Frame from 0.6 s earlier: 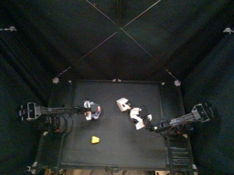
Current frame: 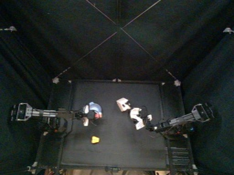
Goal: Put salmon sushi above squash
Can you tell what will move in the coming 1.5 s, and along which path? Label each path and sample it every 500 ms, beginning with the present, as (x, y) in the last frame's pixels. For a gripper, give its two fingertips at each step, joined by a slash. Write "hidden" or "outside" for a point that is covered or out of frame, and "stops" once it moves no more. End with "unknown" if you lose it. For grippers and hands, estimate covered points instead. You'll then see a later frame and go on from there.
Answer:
salmon sushi: (96, 115) (94, 124) (94, 127) (96, 128)
left gripper: (95, 118)/(95, 113) (93, 126)/(93, 122) (93, 129)/(94, 124) (94, 130)/(95, 126)

